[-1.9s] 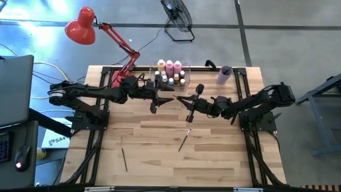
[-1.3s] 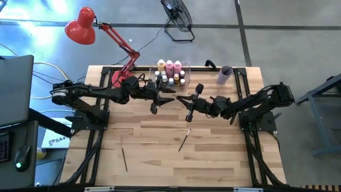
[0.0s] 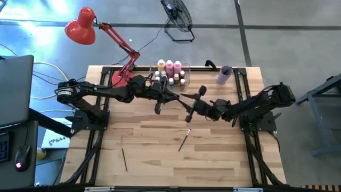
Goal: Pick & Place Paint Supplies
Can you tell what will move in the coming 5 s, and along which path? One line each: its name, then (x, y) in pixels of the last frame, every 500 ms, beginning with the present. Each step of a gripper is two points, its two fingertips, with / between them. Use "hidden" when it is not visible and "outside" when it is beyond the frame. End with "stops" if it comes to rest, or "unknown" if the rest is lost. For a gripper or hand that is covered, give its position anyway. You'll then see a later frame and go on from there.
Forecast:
thin dark paintbrush: (180, 99) (179, 100) (178, 101) (178, 102) (178, 102) (178, 102) (178, 103) (181, 101) (199, 87) (226, 73) (233, 67)
robot's left gripper: (179, 99)/(179, 99) (178, 99)/(178, 99) (180, 99)/(179, 100) (179, 100)/(179, 100) (180, 100)/(180, 100) (180, 100)/(180, 100) (180, 97)/(179, 102) (178, 94)/(177, 101) (170, 94)/(168, 101) stops
robot's right gripper: (178, 98)/(181, 93) (184, 103)/(185, 98) (180, 105)/(180, 100) (176, 104)/(176, 100) (176, 104)/(176, 101) (176, 103)/(176, 102) (176, 103)/(176, 103) (177, 102)/(177, 102) (195, 82)/(195, 82) (227, 69)/(227, 69) (232, 62)/(232, 62)

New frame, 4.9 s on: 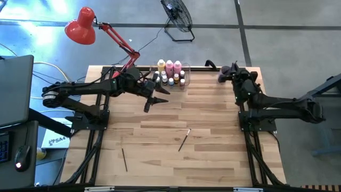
thin dark paintbrush: (234, 67) (231, 65) (229, 65) (228, 67) hidden (226, 72) stops
robot's left gripper: (170, 94)/(169, 101) (170, 95)/(168, 102) (170, 95)/(168, 102) (170, 95)/(168, 102) (170, 95)/(168, 102) (170, 93)/(169, 100) (169, 94)/(168, 101) (168, 95)/(167, 102) (167, 96)/(166, 102) (168, 95)/(167, 101) (161, 91)/(161, 97)
robot's right gripper: (233, 64)/(233, 64) (230, 60)/(230, 60) (227, 61)/(228, 61) (228, 62)/(230, 62) (226, 62)/(231, 62) (221, 62)/(226, 61) (195, 91)/(197, 88) (189, 104)/(189, 101) stops

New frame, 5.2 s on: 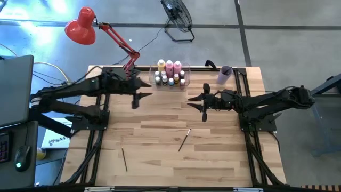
robot's left gripper: (153, 87)/(153, 94) (145, 94)/(145, 100) (148, 100)/(147, 106) (138, 108)/(139, 113) (131, 118)/(134, 121) (129, 126)/(132, 128) (130, 123)/(133, 126) (130, 121)/(134, 124) (132, 119)/(136, 121) (134, 116)/(137, 118) (138, 115)/(141, 118)

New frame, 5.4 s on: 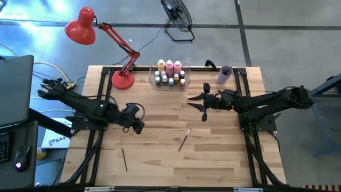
robot's left gripper: (143, 122)/(144, 123) (124, 128)/(124, 128) (118, 138)/(118, 138) (118, 139)/(118, 139) (113, 139)/(113, 139) (120, 141)/(120, 141) (122, 143)/(122, 143) (118, 143)/(120, 144) (116, 142)/(123, 143) (117, 141)/(124, 142) (119, 141)/(124, 141)

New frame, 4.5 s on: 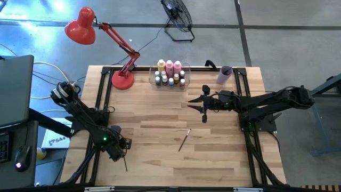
dark paintbrush with tan tip: (124, 155) (124, 155) (124, 155) (124, 155) (124, 155) (122, 155) hidden hidden (136, 112) (143, 111) (163, 115)
robot's left gripper: (117, 141)/(124, 142) (119, 141)/(124, 141) (120, 140)/(125, 140) (120, 141)/(125, 140) (120, 140)/(123, 140) (122, 140)/(122, 140) (124, 133)/(124, 133) (131, 117)/(131, 117) (137, 106)/(137, 106) (140, 106)/(140, 106) (164, 110)/(164, 110)
robot's right gripper: (188, 105)/(188, 102) (188, 105)/(188, 102) (188, 105)/(188, 102) (188, 105)/(188, 102) (188, 105)/(188, 102) (188, 105)/(188, 102) (188, 105)/(188, 102) (188, 106)/(188, 102) (188, 109)/(187, 105) (184, 111)/(183, 104) (183, 115)/(182, 108)

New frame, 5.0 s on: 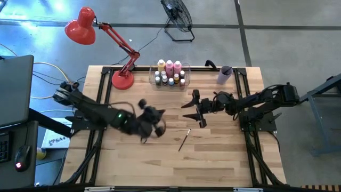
dark paintbrush with tan tip: (163, 115) (178, 109) (184, 108) (185, 107) (185, 107) (187, 103) (190, 97) (214, 78) (222, 71) (226, 66) hidden
robot's left gripper: (164, 110)/(164, 110) (183, 104)/(183, 104) (190, 107)/(190, 107) (189, 106)/(189, 106) (189, 105)/(189, 105) (189, 102)/(189, 107) (178, 95)/(180, 104) (173, 99)/(174, 107) (168, 101)/(170, 109) stops
robot's right gripper: (183, 115)/(182, 108) (183, 116)/(182, 108) (182, 110)/(181, 104) (182, 109)/(181, 106) (181, 108)/(181, 108) (181, 108)/(181, 108) (186, 99)/(186, 99) (209, 76)/(209, 76) (226, 62)/(226, 62) (221, 56)/(221, 56) (223, 56)/(223, 56)

